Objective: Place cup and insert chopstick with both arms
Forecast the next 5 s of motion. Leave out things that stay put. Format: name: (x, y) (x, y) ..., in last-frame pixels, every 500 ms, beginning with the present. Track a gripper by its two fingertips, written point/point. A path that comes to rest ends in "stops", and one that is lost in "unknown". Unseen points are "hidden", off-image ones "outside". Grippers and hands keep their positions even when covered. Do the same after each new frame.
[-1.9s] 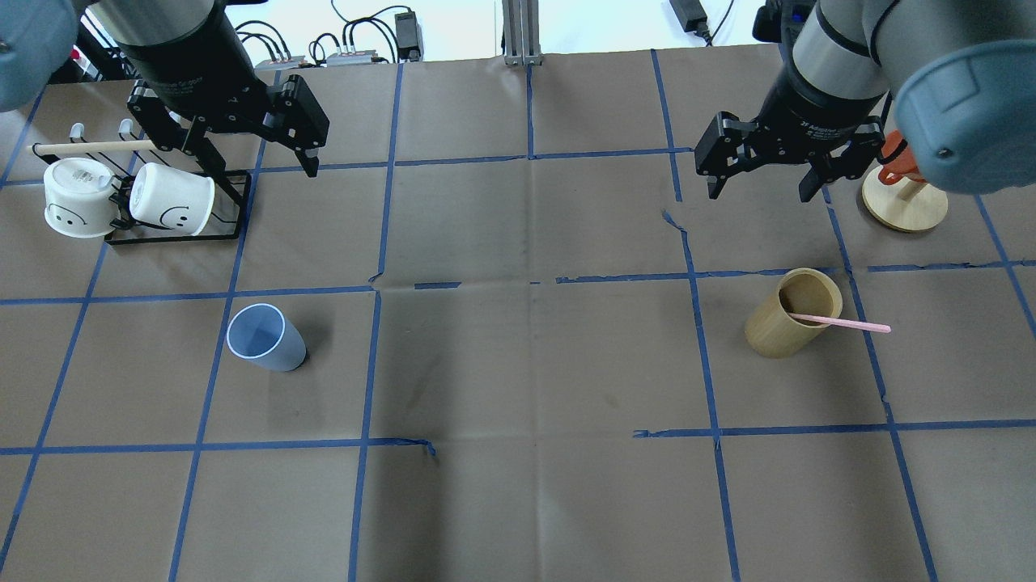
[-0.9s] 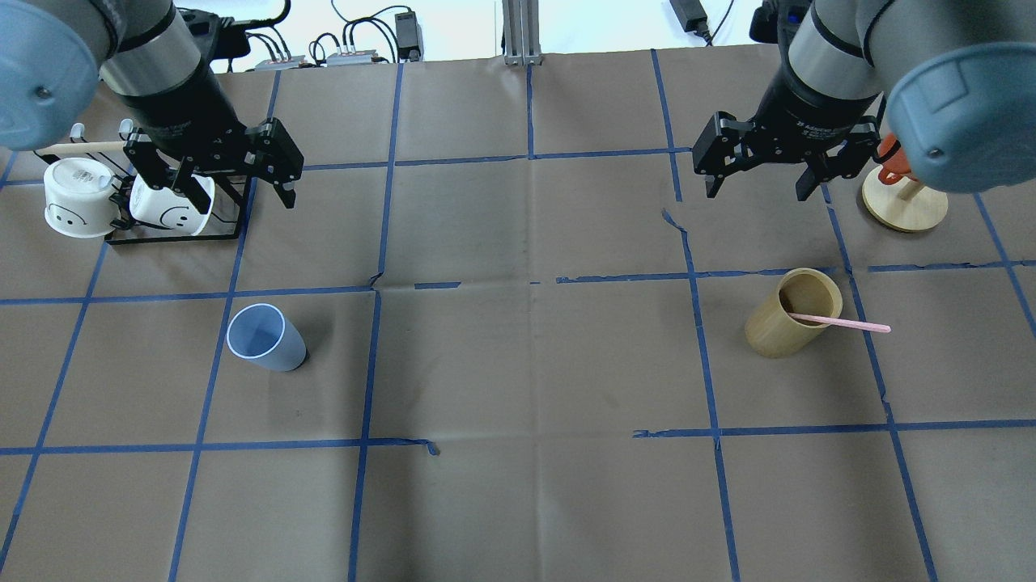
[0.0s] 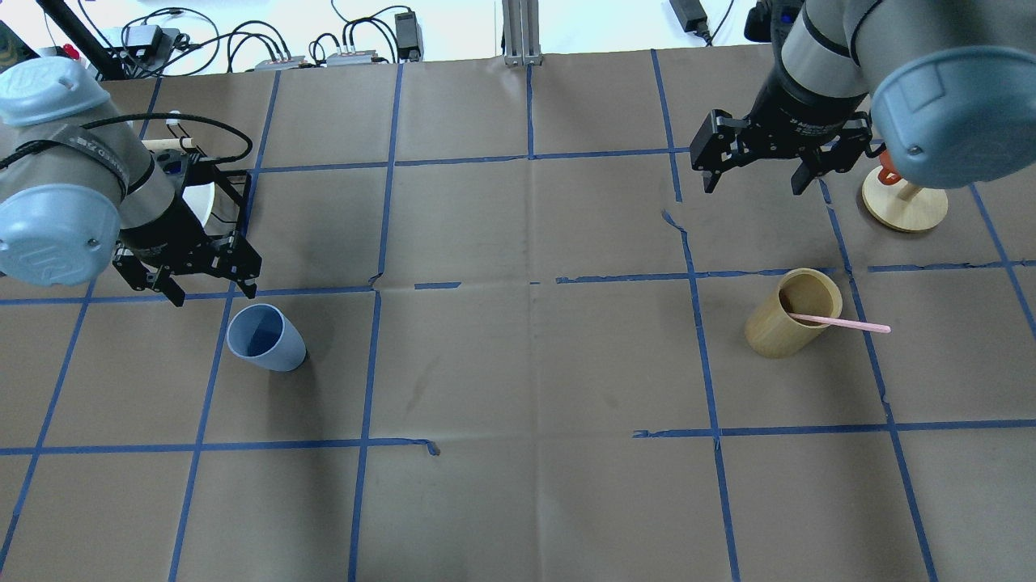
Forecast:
light blue cup: (267, 338) (267, 338) (267, 338) (277, 317) (326, 285) (431, 258) (507, 252) (523, 263) stops
robot's left gripper: (186, 299)/(251, 292) (202, 323)/(262, 316) (217, 329)/(257, 325) (235, 319)/(238, 319) (285, 282)/(287, 281) (404, 249)/(407, 248) (485, 248)/(487, 247) (496, 259)/(499, 259) (479, 253)/(513, 244) (409, 204)/(475, 192) (321, 184)/(396, 174)
robot's right gripper: (711, 185)/(792, 187) (710, 181)/(791, 183) (708, 179)/(788, 182) (707, 178)/(787, 179) (709, 177)/(788, 177) (720, 198)/(794, 181) (775, 262)/(839, 232) (808, 310)/(868, 276) (812, 334)/(871, 299) (817, 344)/(875, 310) (826, 345)/(879, 316)

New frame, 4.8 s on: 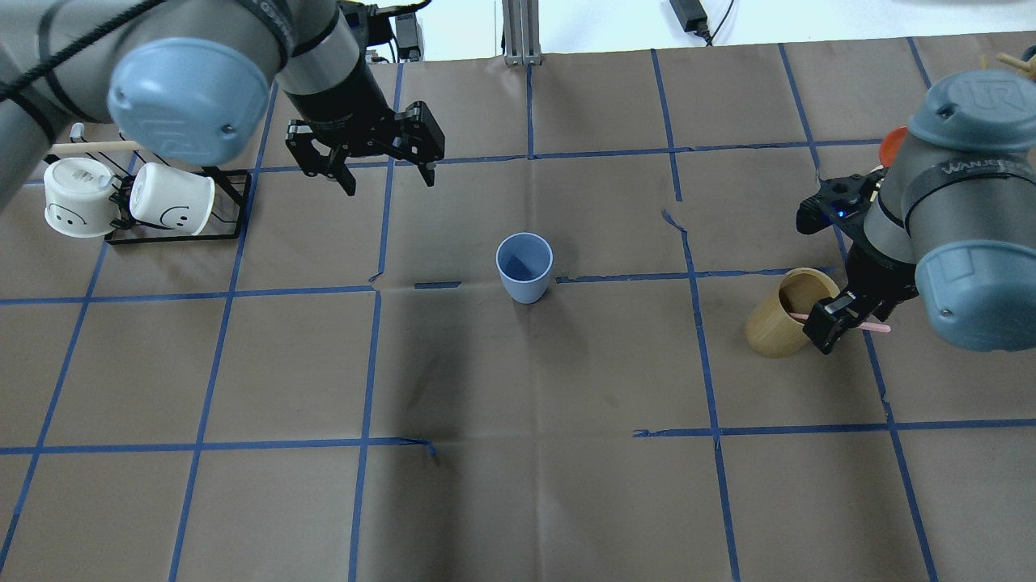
pink chopstick: (827, 320) (827, 319) (827, 317) (836, 302) (858, 271) (893, 236) (841, 212) (733, 210) (625, 209) (593, 222) (576, 241)
robot's left gripper: (360, 189)/(431, 180) (276, 177)/(355, 166) (246, 187)/(328, 178) (245, 187)/(328, 178) (240, 188)/(324, 179) (232, 194)/(317, 185) stops
robot's right gripper: (822, 345)/(877, 313) (835, 339)/(868, 321) (850, 330)/(856, 327) (859, 311)/(865, 308) (884, 285)/(890, 282) (929, 245)/(936, 241) (871, 219)/(878, 217) (737, 215)/(743, 211) (642, 213)/(647, 209) (614, 223)/(620, 219) (594, 244)/(599, 240)

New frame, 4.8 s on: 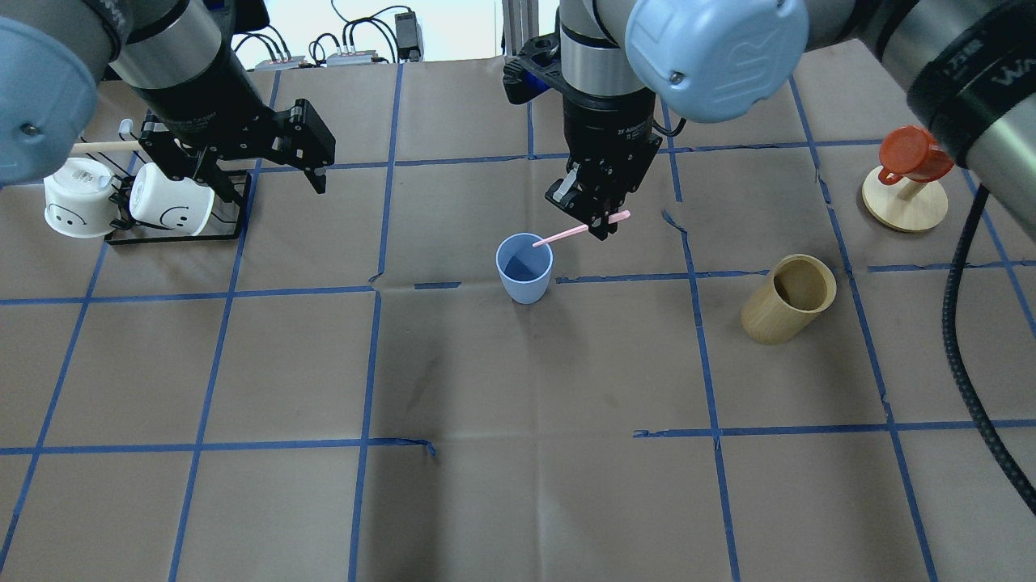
pink chopstick: (581, 230) (572, 251) (563, 270) (556, 266) (552, 263) (545, 270) stops
robot's right gripper: (600, 234)/(605, 230) (590, 257)/(595, 253) (581, 273)/(586, 269) (577, 270)/(582, 266) (568, 263)/(573, 259) (562, 269)/(578, 258) (545, 239)/(601, 202) (607, 176)/(680, 151) (668, 218)/(755, 199) (716, 261)/(803, 251) (743, 220)/(833, 213)

